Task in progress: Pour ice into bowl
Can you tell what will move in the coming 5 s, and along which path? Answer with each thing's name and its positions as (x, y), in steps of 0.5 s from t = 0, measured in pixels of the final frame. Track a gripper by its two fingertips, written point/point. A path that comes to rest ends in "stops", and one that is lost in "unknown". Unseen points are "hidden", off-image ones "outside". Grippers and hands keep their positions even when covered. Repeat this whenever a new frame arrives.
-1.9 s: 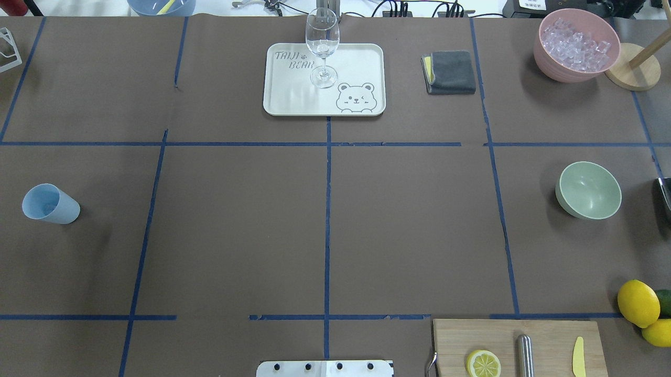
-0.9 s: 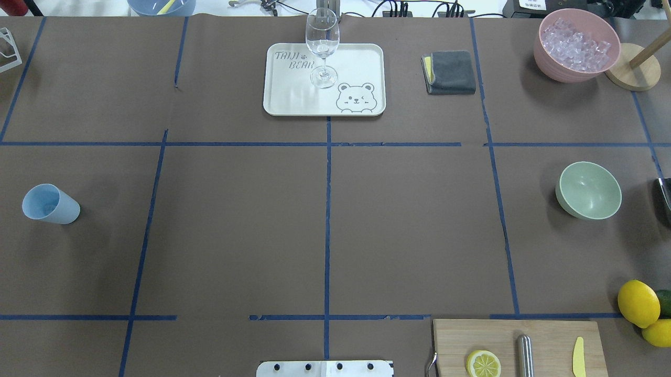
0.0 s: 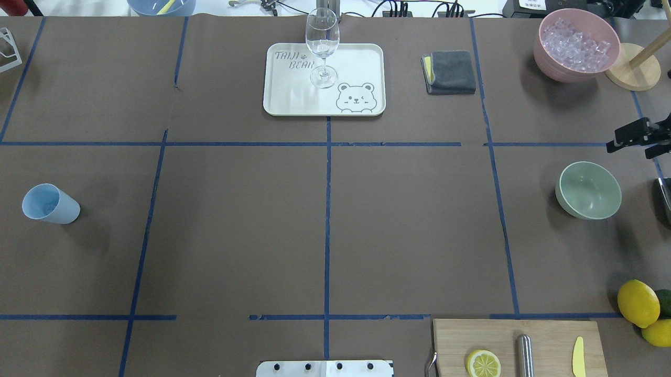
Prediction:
green bowl: (588, 191) (588, 191) (586, 193) (584, 195) (565, 194) (491, 180) (417, 167) (344, 173) (271, 182) (241, 185) (241, 185)
robot's left gripper: outside outside/(14, 151) outside/(15, 155) outside/(23, 159) (3, 173)/(43, 177) outside/(25, 201) outside/(40, 212) (10, 221)/(51, 221) (14, 216)/(56, 217) (20, 215)/(61, 216) (29, 210)/(70, 211)
robot's right gripper: (610, 148)/(646, 154) (603, 180)/(638, 183) (599, 196)/(631, 198) (604, 201)/(614, 201) (599, 196)/(601, 196) (557, 169)/(559, 169) (440, 179)/(442, 179) (348, 203)/(350, 204) (287, 199)/(289, 200) (263, 194)/(270, 197) (244, 194)/(274, 204)

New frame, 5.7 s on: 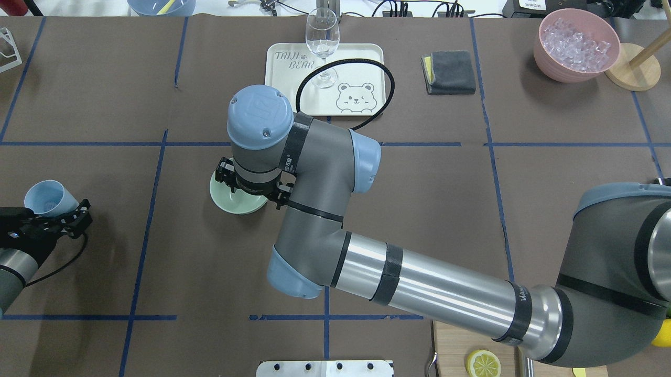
light blue cup: (51, 200) (51, 199) (51, 197) (78, 185) (126, 173) (181, 165) (204, 161) (198, 158) (190, 155) stops
clear ice cubes: hidden hidden hidden (92, 187) (127, 181) (170, 173) hidden hidden hidden hidden (240, 175)
robot's left gripper: (46, 201)/(86, 202) (48, 201)/(87, 201) (53, 197)/(81, 198) (71, 185)/(101, 190) (121, 169)/(152, 178) (170, 160)/(197, 174) (185, 151)/(206, 171) (179, 138)/(192, 161) (179, 133)/(184, 157) (179, 129)/(178, 152) (187, 130)/(182, 152)
robot's right gripper: (236, 189)/(277, 204) (239, 176)/(282, 193) (245, 166)/(288, 184) (300, 168)/(343, 185) (341, 172)/(383, 185) (350, 172)/(392, 185) (351, 172)/(393, 185) stops

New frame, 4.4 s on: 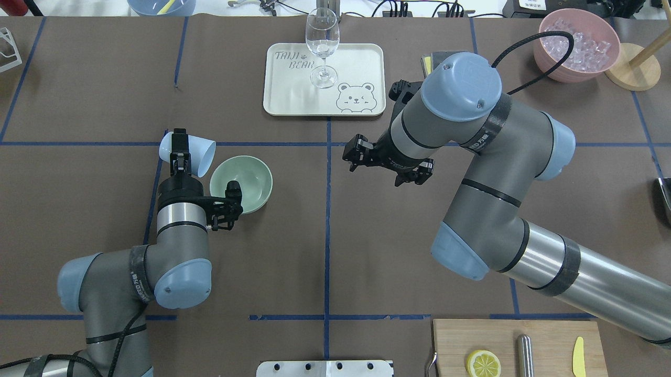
light blue cup: (188, 153) (189, 152) (193, 151) (196, 151) (198, 155) (192, 159) (175, 162) (156, 168) (113, 178) (67, 183) (42, 180)
clear ice cubes: hidden (240, 174) (241, 180) (242, 187) stops
robot's left gripper: (180, 130)/(180, 153) (182, 130)/(178, 152) (191, 130)/(185, 152) (191, 129)/(187, 152) (188, 131)/(191, 154) (177, 142)/(192, 164) (147, 151)/(171, 170) (135, 162)/(163, 178) (97, 173)/(128, 186) (64, 179)/(94, 188) (40, 176)/(70, 183)
robot's right gripper: (353, 168)/(394, 181) (353, 167)/(394, 181) (352, 167)/(394, 180) (353, 166)/(394, 179) (352, 165)/(393, 179) (352, 164)/(393, 177) (352, 163)/(394, 177) (352, 163)/(393, 177) (350, 163)/(392, 177) (342, 168)/(384, 182) (312, 177)/(353, 190)

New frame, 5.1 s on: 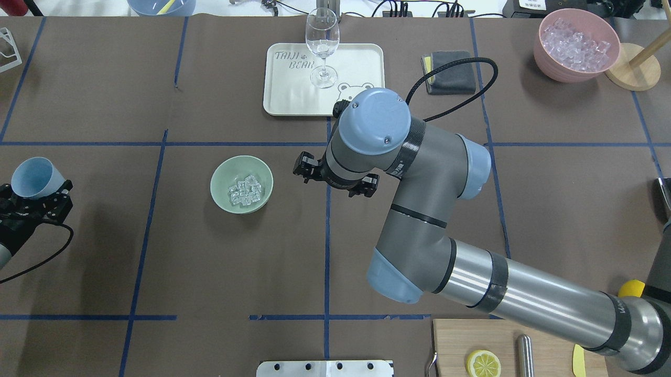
green bowl: (241, 184) (241, 184) (241, 184) (241, 184) (241, 184) (238, 184) (235, 184) (232, 183) (227, 177) (222, 172) (262, 167)
light blue cup: (40, 179) (49, 179) (51, 181) (54, 184) (56, 186) (57, 188) stops
clear ice cubes: (244, 191) (244, 191) (244, 193) (244, 193) (243, 194) (241, 193) (238, 192) (235, 190) (231, 185) (227, 179) (263, 176)
robot's left gripper: (41, 176)/(70, 182) (51, 177)/(79, 181) (53, 180)/(81, 184) (52, 181)/(81, 185) (45, 183)/(84, 188) (48, 184)/(87, 190) (47, 185)/(85, 190) (34, 186)/(73, 191) (31, 185)/(70, 191) (32, 179)/(72, 187) (12, 154)/(55, 166)
robot's right gripper: (308, 179)/(349, 191) (283, 186)/(324, 199) (264, 185)/(304, 198) (254, 184)/(293, 196) (249, 179)/(287, 190) (253, 181)/(282, 190) (265, 190)/(266, 191) (261, 189)/(263, 190) (257, 188)/(259, 188) (255, 179)/(257, 179) (296, 176)/(297, 177)

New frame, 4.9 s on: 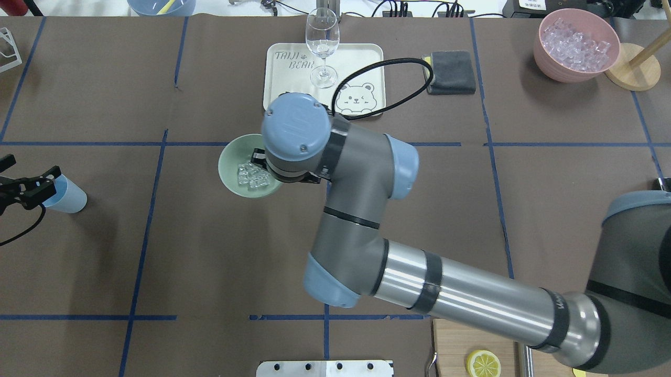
green bowl: (252, 165) (332, 179) (399, 185) (457, 187) (515, 189) (569, 191) stops
clear ice cubes: (253, 175) (330, 187) (392, 192) (449, 193) (505, 194) (557, 196) stops
robot's left gripper: (15, 158)/(58, 169) outside/(40, 158) outside/(2, 112) outside outside outside outside outside outside outside outside
robot's right gripper: (285, 175)/(287, 175) (364, 185)/(366, 185) (428, 187)/(430, 187) (489, 179)/(490, 179) (567, 187)/(569, 187) (595, 190)/(598, 190) (594, 180)/(627, 183) (647, 162)/outside outside outside outside

